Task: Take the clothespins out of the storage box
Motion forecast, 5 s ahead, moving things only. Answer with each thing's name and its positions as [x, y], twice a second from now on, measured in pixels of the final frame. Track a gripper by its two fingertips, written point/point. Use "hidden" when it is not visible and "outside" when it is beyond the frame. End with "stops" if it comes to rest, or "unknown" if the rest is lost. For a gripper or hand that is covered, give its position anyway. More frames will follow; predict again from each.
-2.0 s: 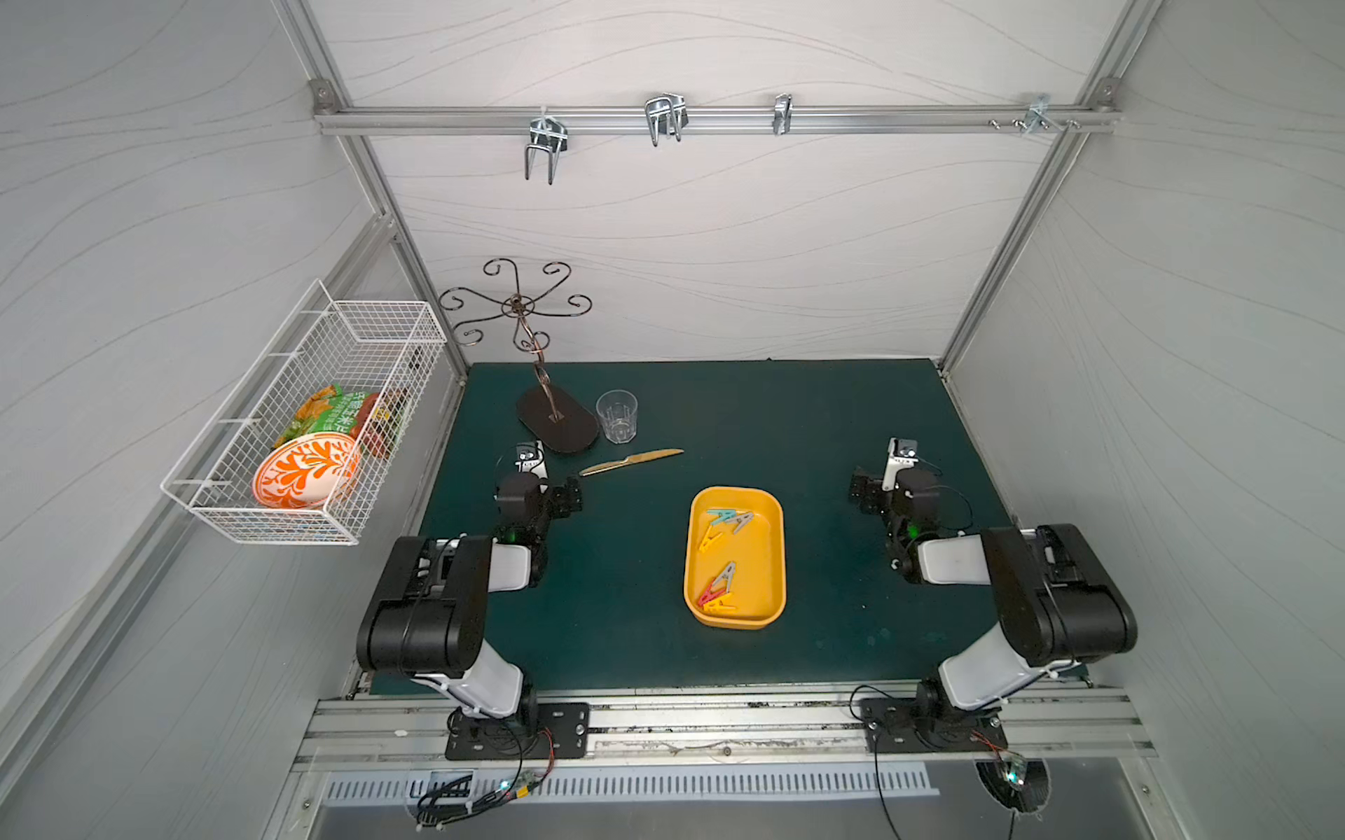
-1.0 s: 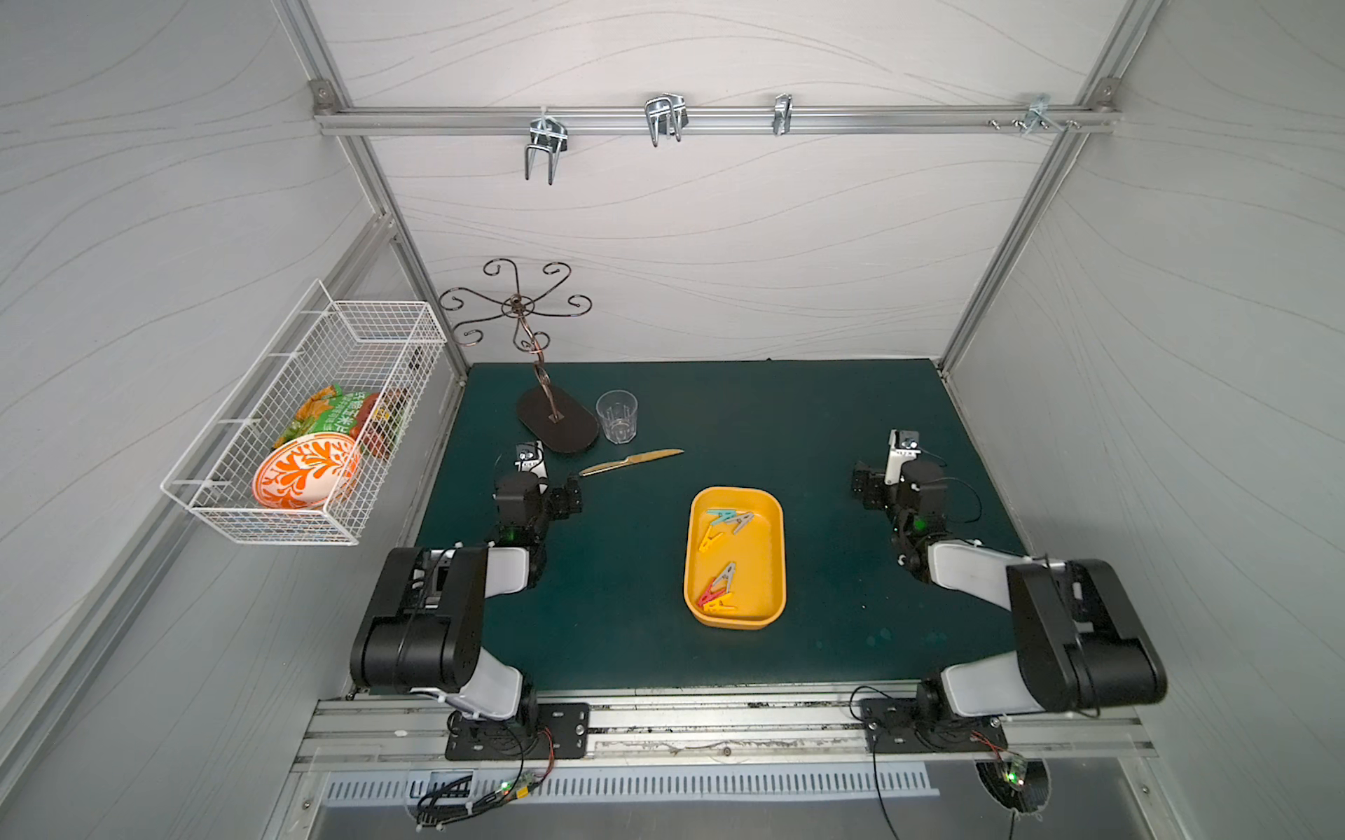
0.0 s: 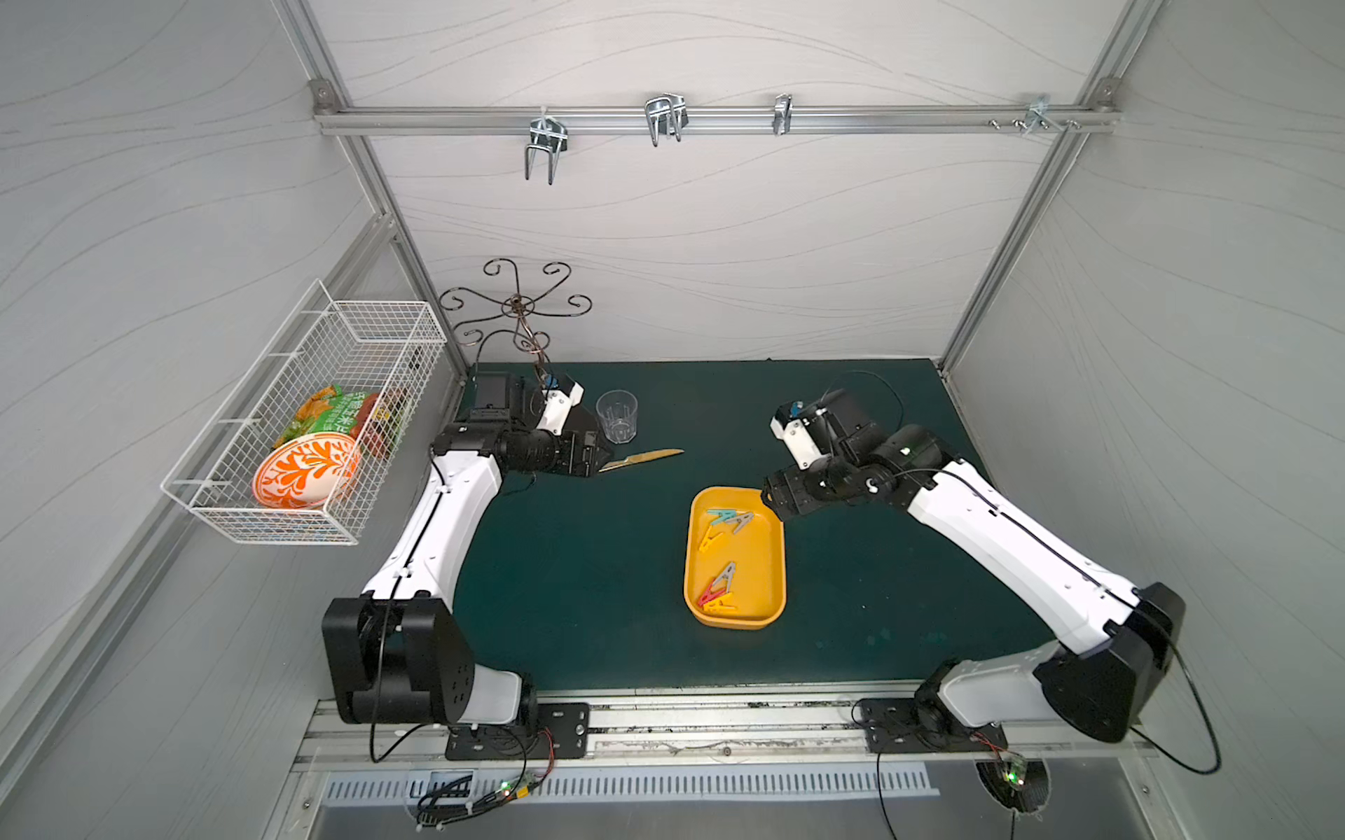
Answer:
grey clothespin: [740, 519] hidden hidden hidden hidden hidden hidden hidden [836, 542] stops
left gripper: [605, 468]/[609, 441] [607, 482]/[611, 459] [609, 489]/[613, 468] [609, 489]/[614, 470] [609, 489]/[614, 470] [609, 489]/[614, 470] [609, 489]/[614, 470] [659, 510]/[673, 491] [696, 521]/[716, 504] [718, 535]/[739, 520] [719, 541]/[739, 527]
right gripper: [778, 517]/[763, 489] [748, 536]/[739, 515] [737, 544]/[729, 525] [741, 539]/[733, 522] [742, 533]/[736, 521] [742, 529]/[738, 521] [746, 523]/[740, 514] [820, 537]/[815, 529] [837, 545]/[832, 534] [847, 547]/[841, 532] [862, 557]/[856, 539]

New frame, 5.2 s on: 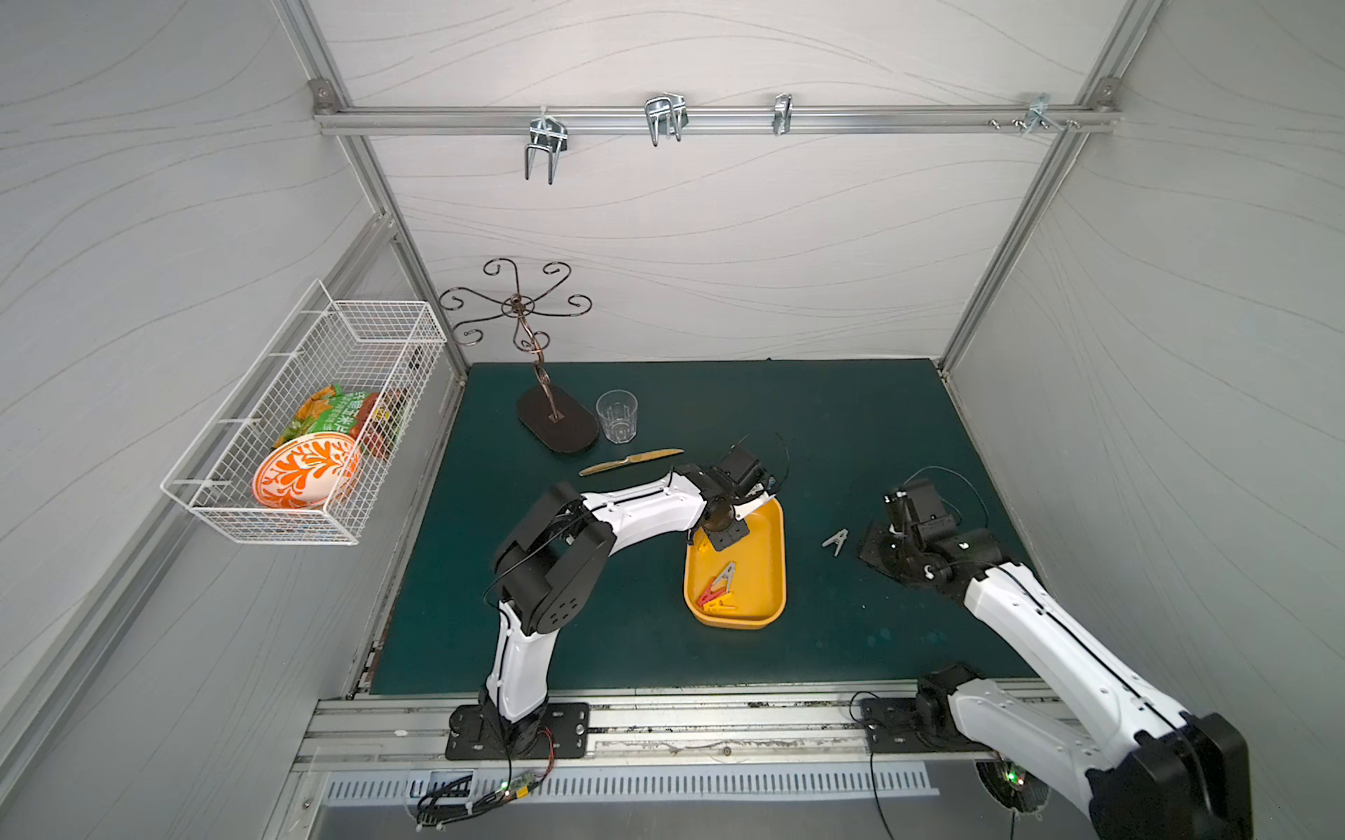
left gripper: [717, 540]/[736, 527] [717, 538]/[733, 527] [718, 535]/[733, 526] [720, 532]/[732, 525] [722, 531]/[731, 525] [715, 516]/[723, 510] [702, 492]/[710, 485] [641, 544]/[650, 538] [708, 504]/[717, 498] [797, 517]/[805, 510] [807, 533]/[815, 527]
right gripper: [868, 565]/[862, 546] [872, 569]/[866, 550] [872, 573]/[866, 554] [872, 575]/[866, 556] [872, 575]/[866, 556] [859, 575]/[852, 555] [836, 573]/[830, 552] [792, 588]/[786, 567] [809, 586]/[803, 565] [857, 607]/[853, 586] [855, 615]/[851, 594]

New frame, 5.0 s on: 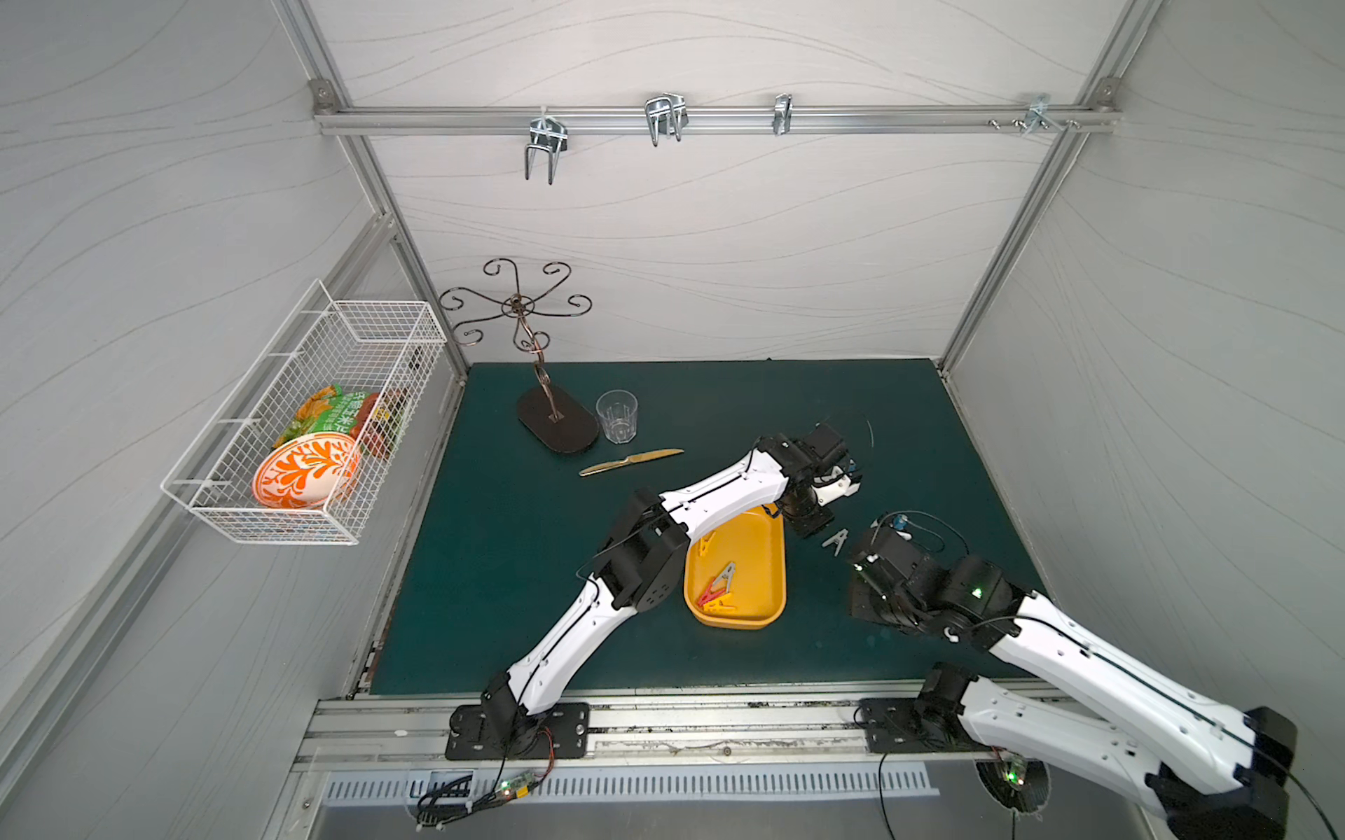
yellow clothespin: [706, 540] [706, 540] [706, 540] hidden hidden hidden hidden [843, 532] [856, 555] [868, 577] [868, 577]
left gripper: [807, 533]/[815, 527] [769, 500]/[785, 486] [698, 454]/[712, 434] [661, 464]/[674, 443] [649, 464]/[661, 443] [641, 464]/[654, 443] [643, 467]/[656, 446] [658, 489]/[674, 468] [689, 529]/[708, 510] [721, 569]/[742, 552] [727, 584]/[743, 568]
right gripper: [855, 615]/[851, 594] [810, 598]/[804, 577] [748, 574]/[741, 554] [710, 557]/[704, 539] [705, 553]/[699, 538] [704, 547]/[699, 536] [760, 534]/[755, 526] [845, 529]/[838, 519] [861, 544]/[853, 532] [876, 559]/[868, 544] [889, 564]/[881, 546]

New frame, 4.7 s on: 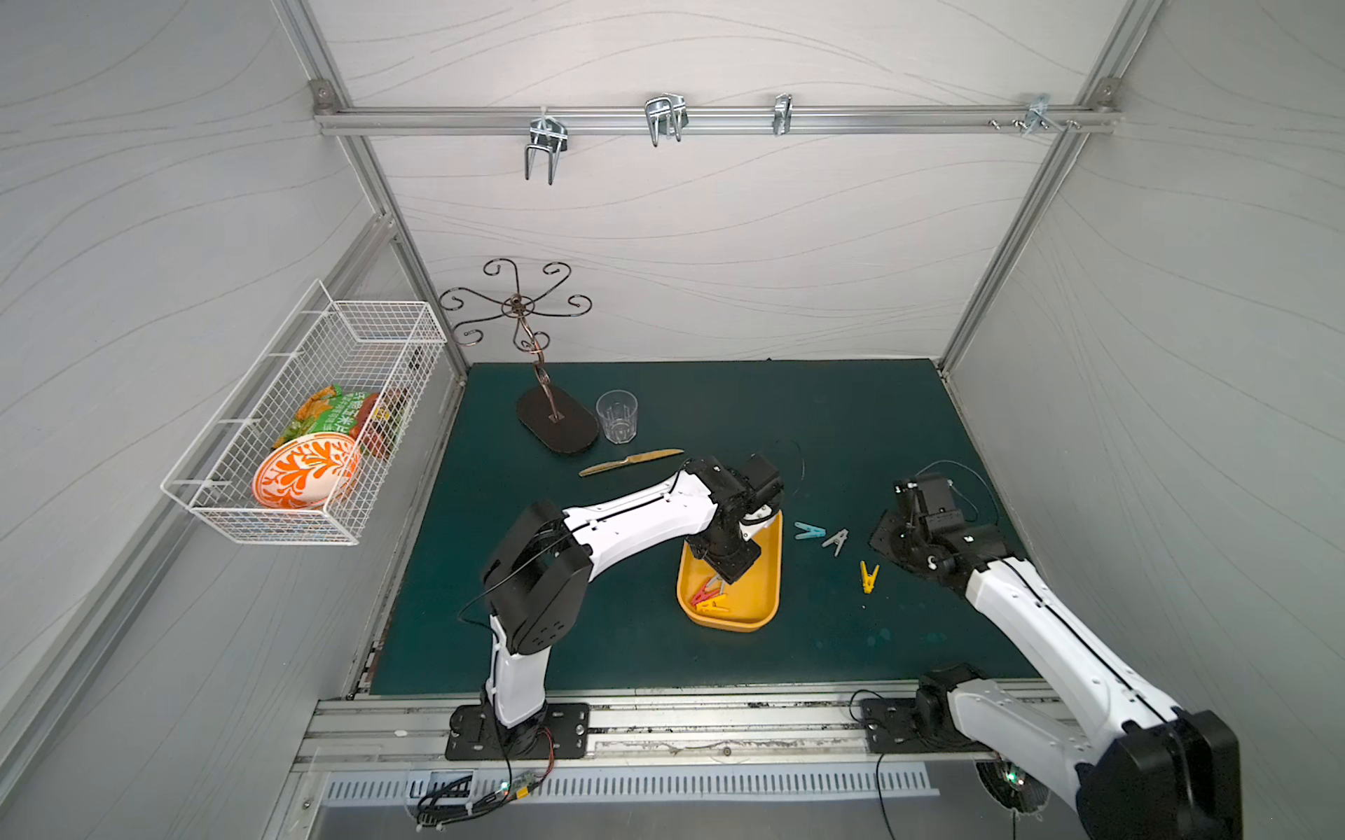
grey clothespin: [719, 577] [719, 577] [719, 577] [719, 577] hidden [801, 521] [811, 558] [813, 563] hidden [813, 563] [813, 563]
left gripper: [729, 584]/[748, 567] [725, 584]/[740, 569] [723, 582]/[736, 569] [724, 578]/[733, 569] [759, 542]/[767, 535] [805, 519]/[813, 512] [814, 555]/[822, 549] [819, 559]/[834, 548] [756, 495]/[771, 479] [712, 483]/[728, 464] [647, 454]/[660, 433]
right gripper: [883, 556]/[874, 540] [893, 569]/[885, 550] [893, 571]/[885, 552] [894, 571]/[886, 552] [902, 573]/[893, 554] [918, 575]/[912, 554] [918, 577]/[912, 554] [895, 572]/[888, 548] [822, 583]/[812, 559] [750, 589]/[737, 571] [719, 596]/[702, 586]

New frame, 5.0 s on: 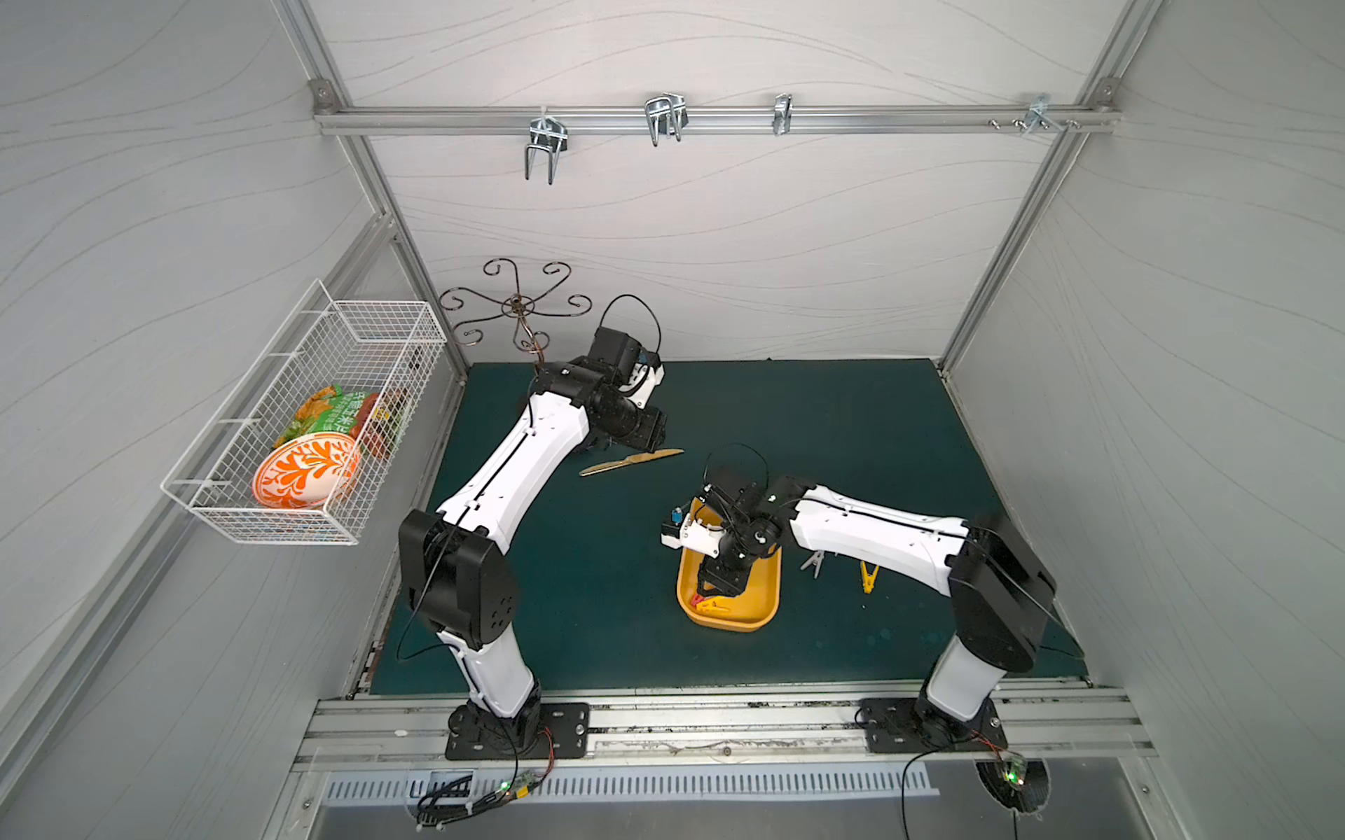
red clothespin: [704, 592] [704, 592] [704, 592] [703, 591] [707, 582] [746, 530] hidden [836, 588] stops
left gripper: [647, 454]/[660, 433] [624, 443]/[633, 420] [611, 437]/[619, 414] [603, 434]/[612, 411] [602, 433]/[610, 410] [609, 439]/[618, 418] [643, 464]/[656, 446] [670, 496]/[687, 479] [686, 513]/[703, 499] [719, 554]/[738, 539] [734, 592]/[753, 575]
right gripper: [719, 596]/[702, 586] [725, 601]/[710, 590] [721, 604]/[707, 592] [717, 601]/[707, 590] [719, 589]/[713, 580] [755, 538]/[749, 530] [804, 557]/[797, 549] [837, 588]/[828, 579] [838, 586]/[824, 574] [849, 566]/[840, 549] [868, 577]/[861, 555]

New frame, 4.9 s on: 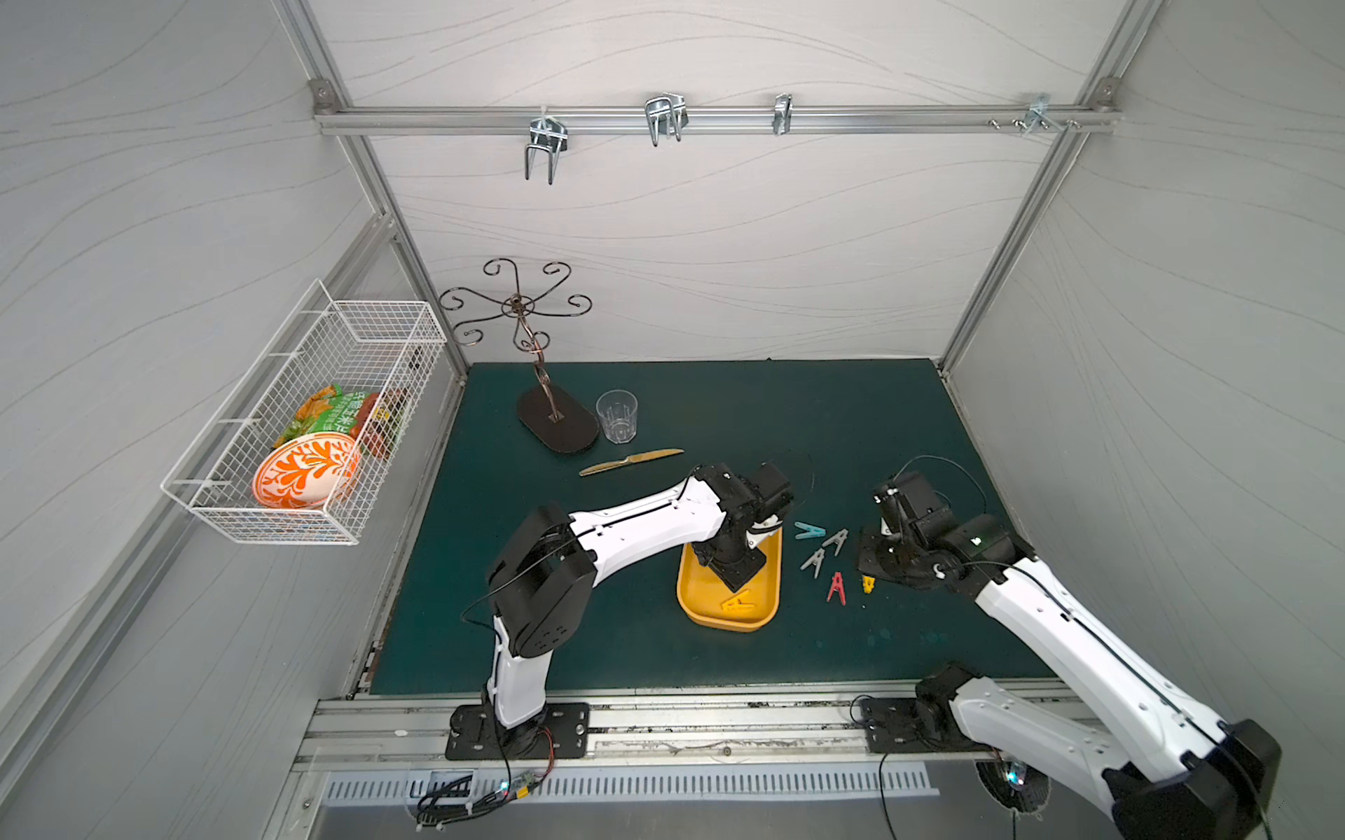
yellow clothespin: [736, 603] [736, 603] hidden hidden hidden [731, 546] hidden hidden hidden [799, 544] [799, 544]
left gripper: [733, 590]/[752, 573] [736, 602]/[755, 587] [738, 615]/[753, 602] [740, 615]/[750, 606] [749, 590]/[756, 583] [777, 556]/[786, 550] [801, 550]/[809, 544] [797, 550]/[812, 539] [786, 519]/[806, 501] [743, 475]/[762, 449] [641, 494]/[649, 466]
right gripper: [866, 575]/[860, 554] [878, 584]/[873, 562] [883, 588]/[878, 565] [885, 589]/[881, 566] [887, 588]/[883, 565] [890, 587]/[886, 564] [901, 592]/[897, 567] [905, 594]/[903, 566] [887, 572]/[884, 541] [872, 546]/[868, 512] [869, 527]/[867, 496]

